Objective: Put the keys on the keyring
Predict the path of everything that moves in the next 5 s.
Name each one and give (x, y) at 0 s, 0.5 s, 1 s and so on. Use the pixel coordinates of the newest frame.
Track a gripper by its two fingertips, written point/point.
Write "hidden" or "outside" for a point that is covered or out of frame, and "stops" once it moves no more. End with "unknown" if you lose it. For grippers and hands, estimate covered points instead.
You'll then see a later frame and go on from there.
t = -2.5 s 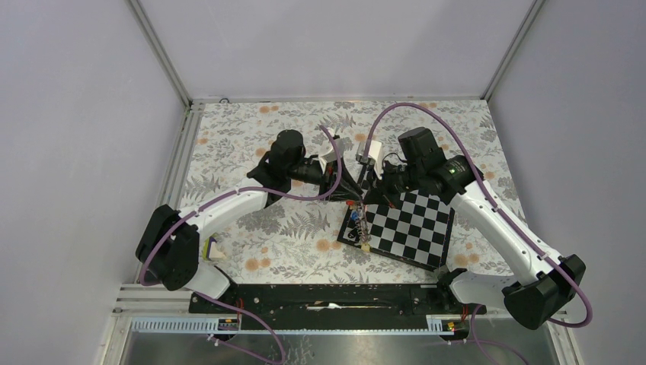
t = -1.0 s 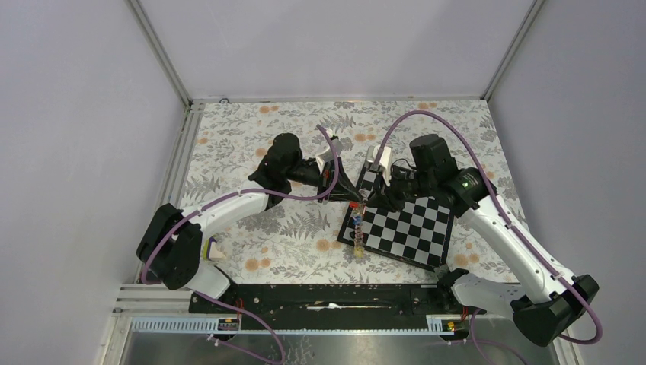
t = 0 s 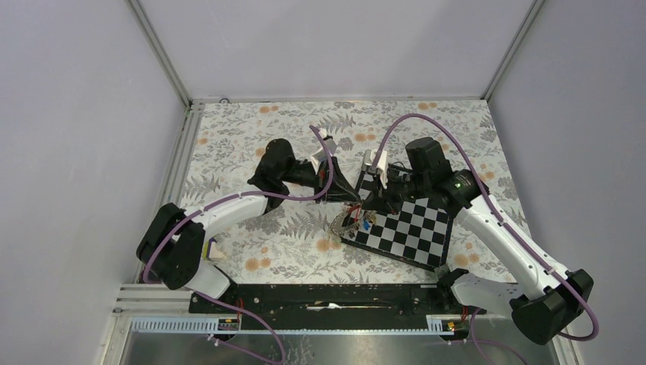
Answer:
robot's right gripper: (363, 206)/(363, 206) (365, 206)/(366, 202) (362, 205)/(362, 202) (360, 203)/(360, 203) (364, 200)/(364, 200) (366, 202)/(366, 202) (366, 203)/(366, 203) (366, 202)/(366, 200) (368, 202)/(370, 193) (364, 202)/(365, 194) (362, 204)/(363, 197)

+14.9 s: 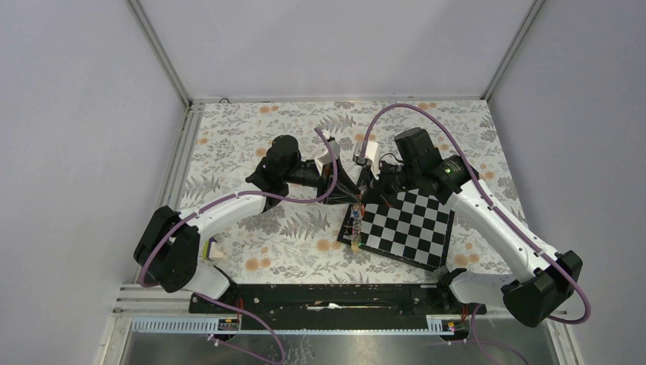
large metal keyring with coloured keys: (356, 225) (354, 224) (353, 222) (352, 211) (352, 211) (351, 210) (351, 209) (355, 207) (356, 214) stops
robot's left gripper: (361, 192)/(360, 200) (361, 196)/(360, 198) (360, 197)/(360, 197) (359, 184)/(359, 184) (356, 180)/(356, 180) (356, 178)/(356, 178) (356, 178)/(356, 178) (355, 180)/(355, 180) (354, 186)/(354, 186) (356, 192)/(356, 192) (356, 187)/(357, 196)
robot's right gripper: (361, 200)/(361, 200) (362, 201)/(362, 201) (362, 204)/(364, 194) (368, 204)/(373, 189) (362, 202)/(367, 188) (358, 202)/(362, 187) (356, 195)/(358, 189) (360, 193)/(360, 193) (365, 195)/(365, 195) stops

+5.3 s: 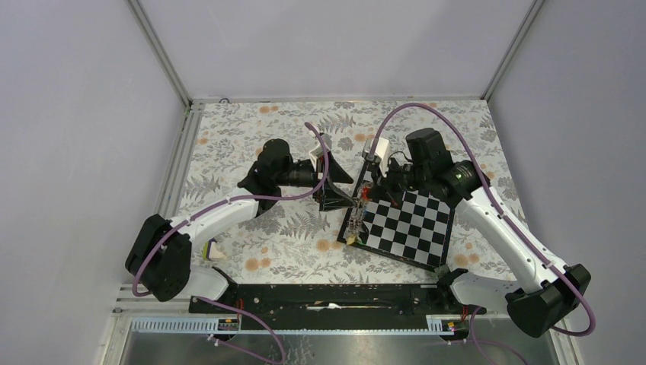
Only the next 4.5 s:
large metal keyring with coloured keys: (356, 216) (361, 210) (357, 202) (357, 204) (357, 199) (329, 195) (318, 196) (308, 197) (307, 206) (310, 212)
robot's left gripper: (354, 181)/(356, 203) (357, 185)/(363, 205) (360, 193)/(368, 206) (367, 195)/(371, 202) (352, 186)/(353, 189) (328, 181)/(330, 186) (292, 166)/(295, 171) (292, 197)/(295, 201) (301, 217)/(302, 222) (294, 221)/(298, 244)
robot's right gripper: (367, 194)/(367, 194) (367, 187)/(367, 187) (367, 184)/(367, 184) (367, 182)/(367, 182) (366, 179)/(366, 179) (345, 179)/(345, 179) (322, 179)/(322, 179) (319, 194)/(319, 194) (328, 222)/(328, 222) (329, 237)/(329, 237)

